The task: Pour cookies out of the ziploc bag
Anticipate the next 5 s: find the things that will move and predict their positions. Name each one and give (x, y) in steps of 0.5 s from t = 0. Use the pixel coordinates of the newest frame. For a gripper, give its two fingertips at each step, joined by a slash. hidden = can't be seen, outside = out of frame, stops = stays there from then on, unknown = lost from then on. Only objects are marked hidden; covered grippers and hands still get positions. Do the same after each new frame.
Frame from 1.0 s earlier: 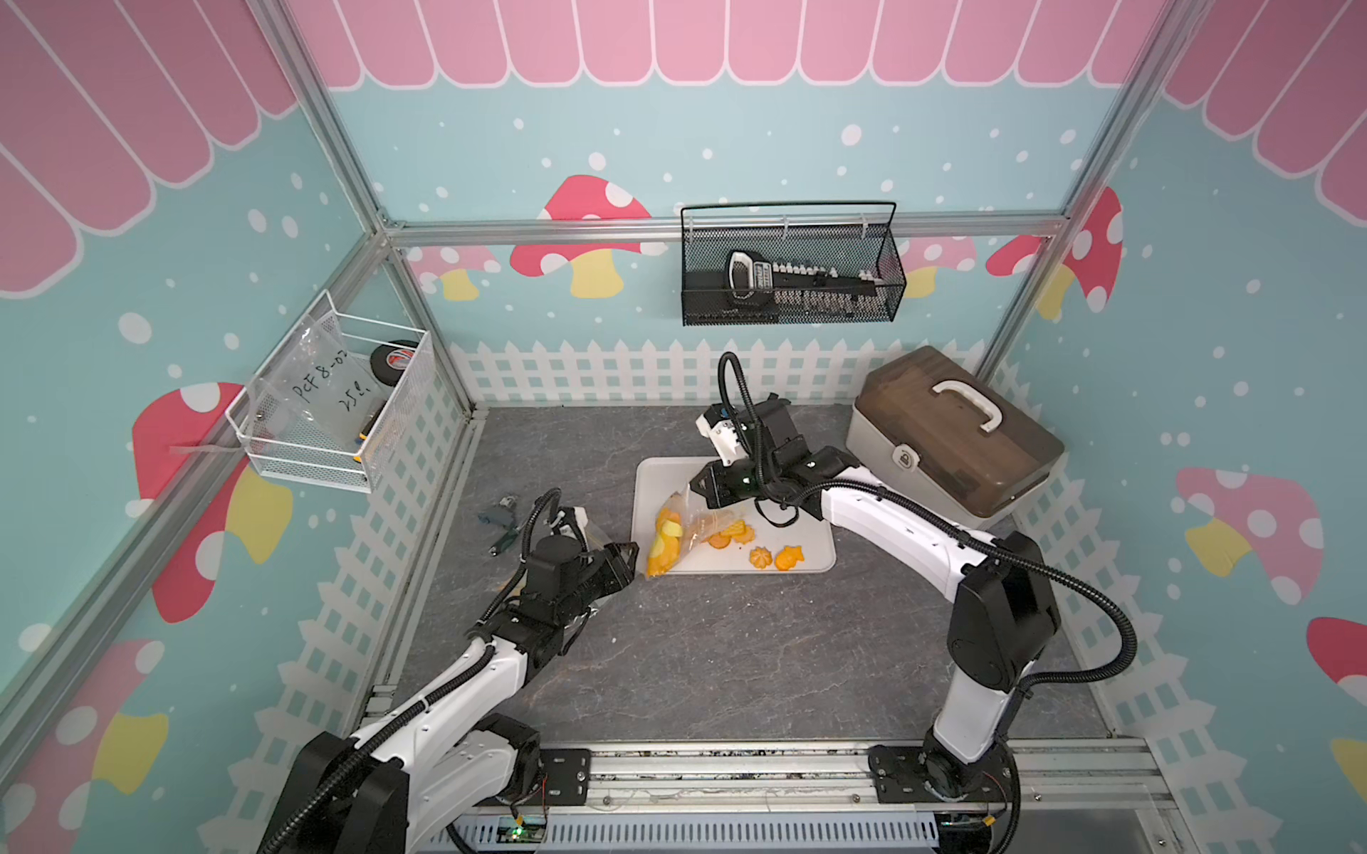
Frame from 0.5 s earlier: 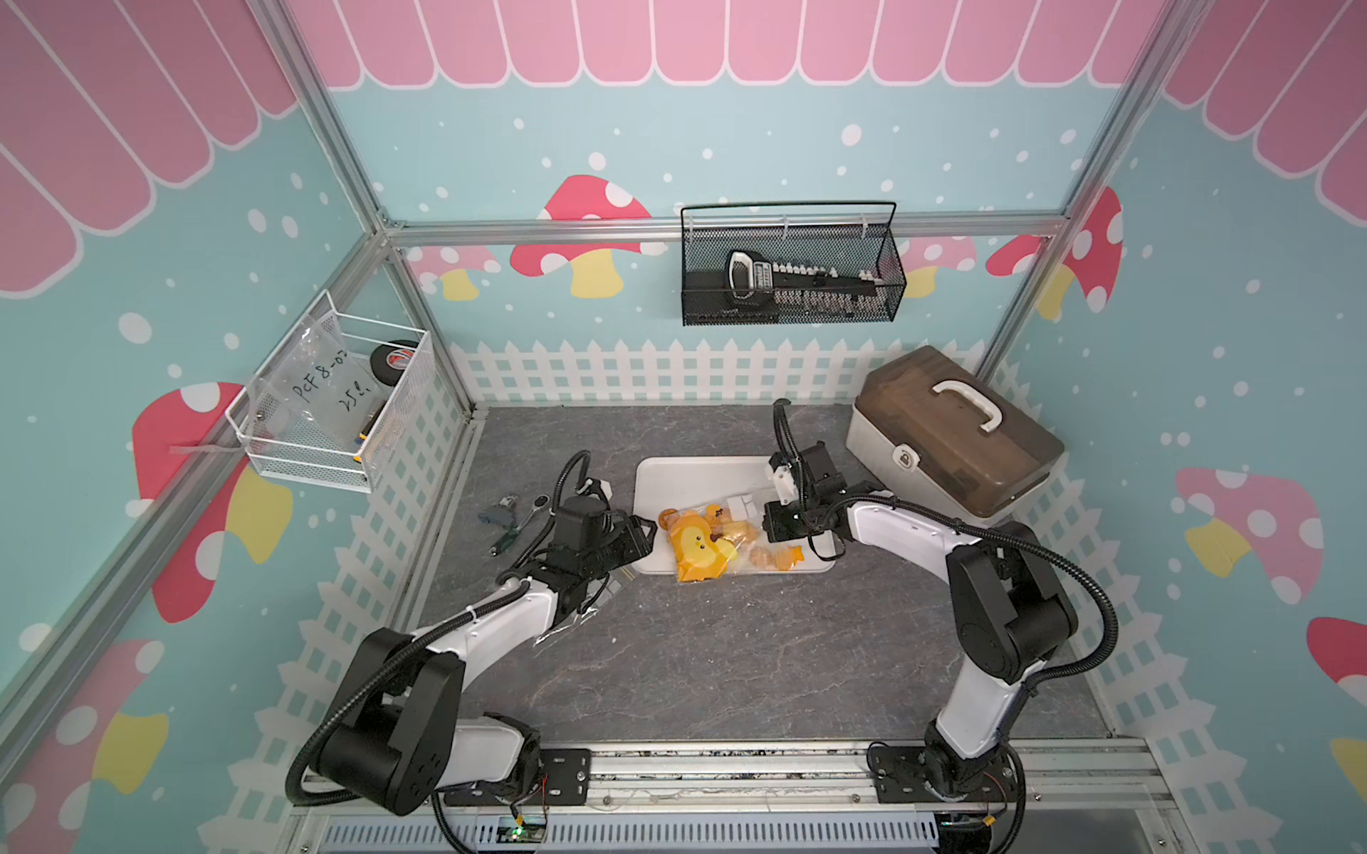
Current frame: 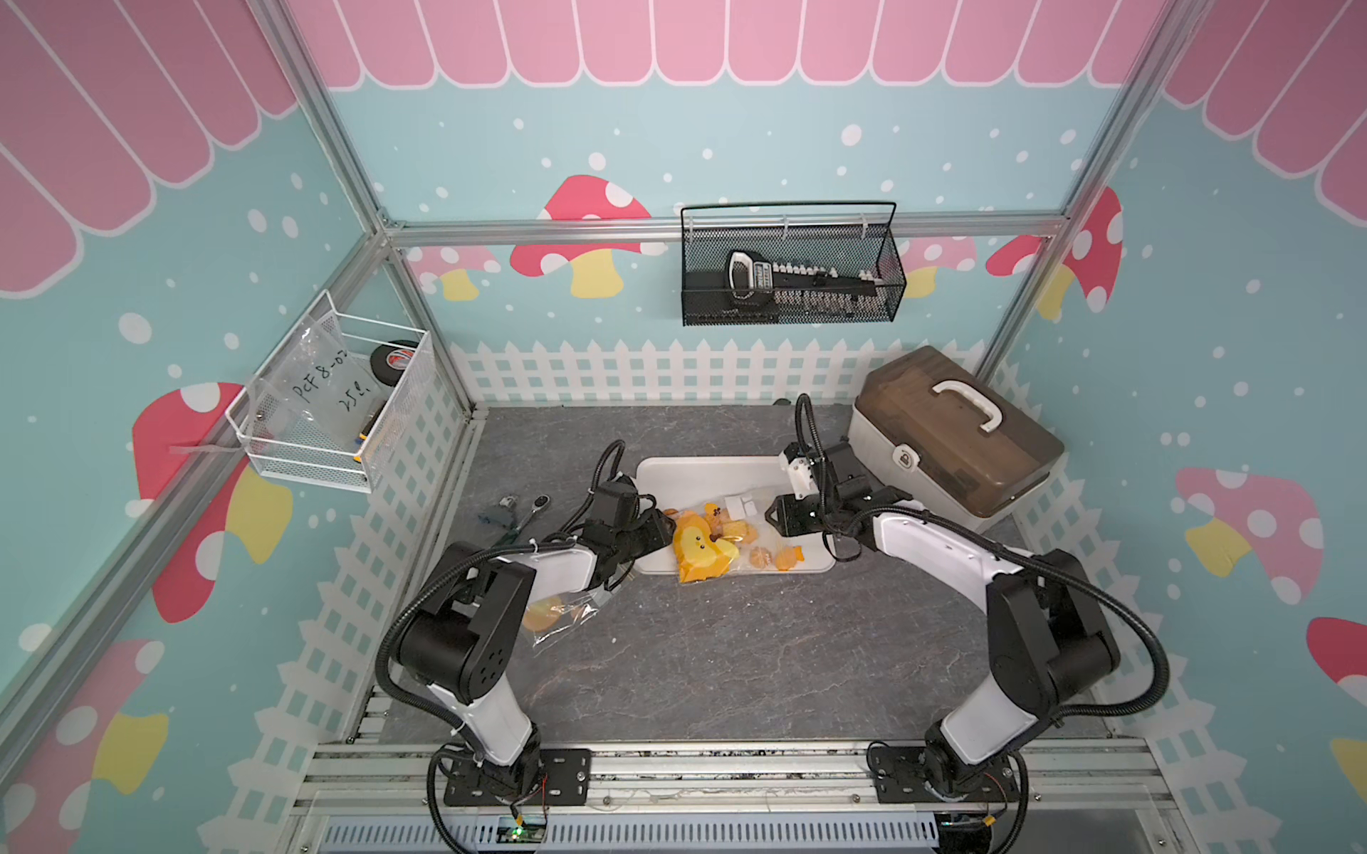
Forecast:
ziploc bag with yellow cartoon print: (720, 536) (722, 534) (713, 532) (704, 514) (699, 488) (701, 468) (704, 524) (715, 589) (711, 640) (706, 641) (696, 631)
robot's left gripper: (657, 532)/(674, 524) (671, 519)/(672, 519) (672, 501)/(672, 501) (689, 455)/(689, 455) (702, 427)/(702, 427) (704, 404)/(704, 404) (684, 452)/(684, 452) (697, 533)/(697, 533) (692, 583)/(692, 583) (660, 573)/(660, 573) (646, 578)/(646, 578)
robot's right gripper: (767, 515)/(782, 513) (780, 512)/(795, 508) (782, 519)/(796, 516) (784, 521)/(798, 519) (786, 523)/(800, 521) (788, 523)/(802, 520) (804, 519)/(821, 516) (811, 513)/(839, 510) (813, 520)/(843, 517) stops

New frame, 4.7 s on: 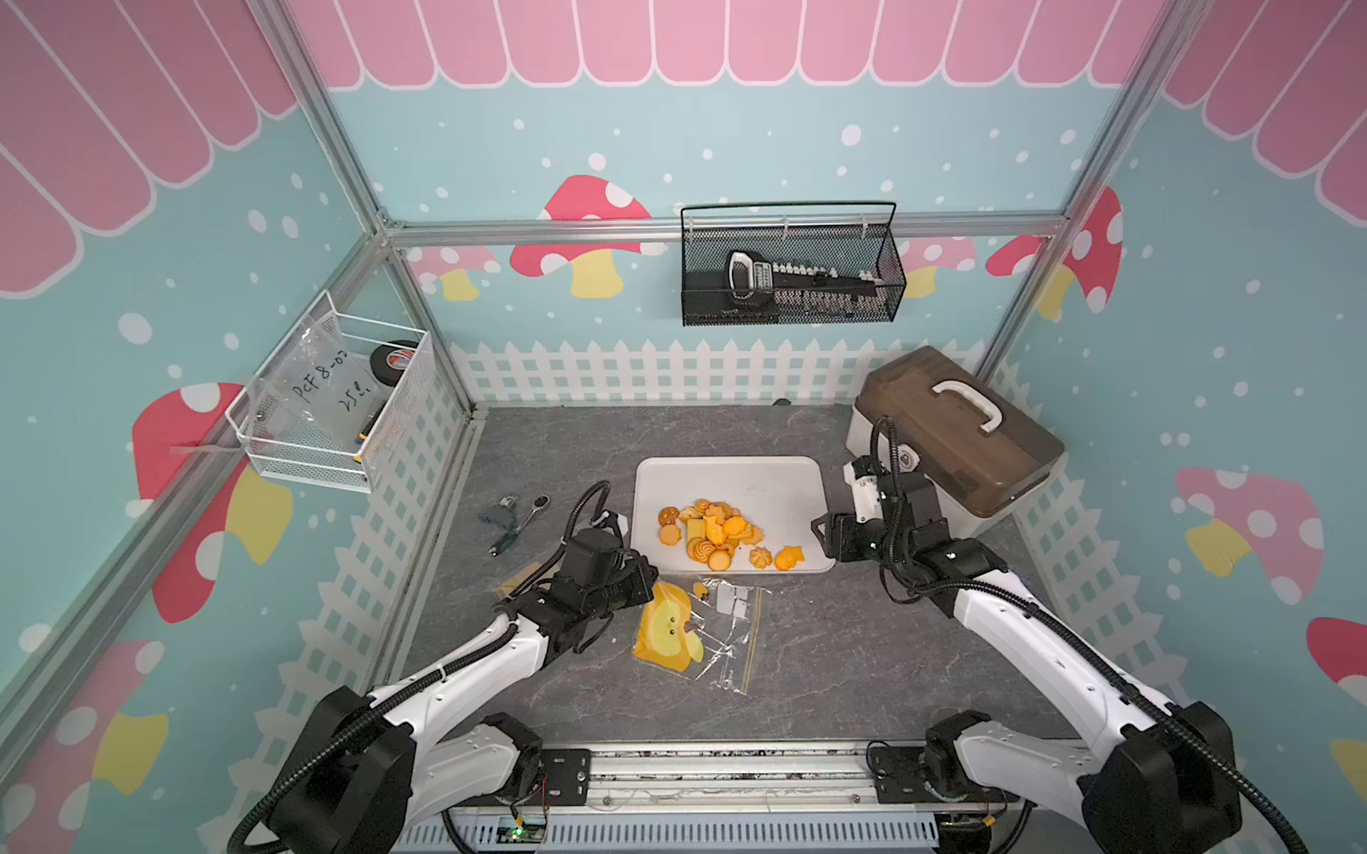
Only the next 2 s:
robot's left gripper: (655, 572)/(655, 572) (632, 572)/(644, 568) (535, 545)/(580, 532) (481, 556)/(529, 535) (506, 521)/(557, 507)
robot's right gripper: (813, 524)/(844, 522) (821, 531)/(859, 530) (862, 516)/(921, 519) (877, 529)/(934, 529) (895, 522)/(953, 528)

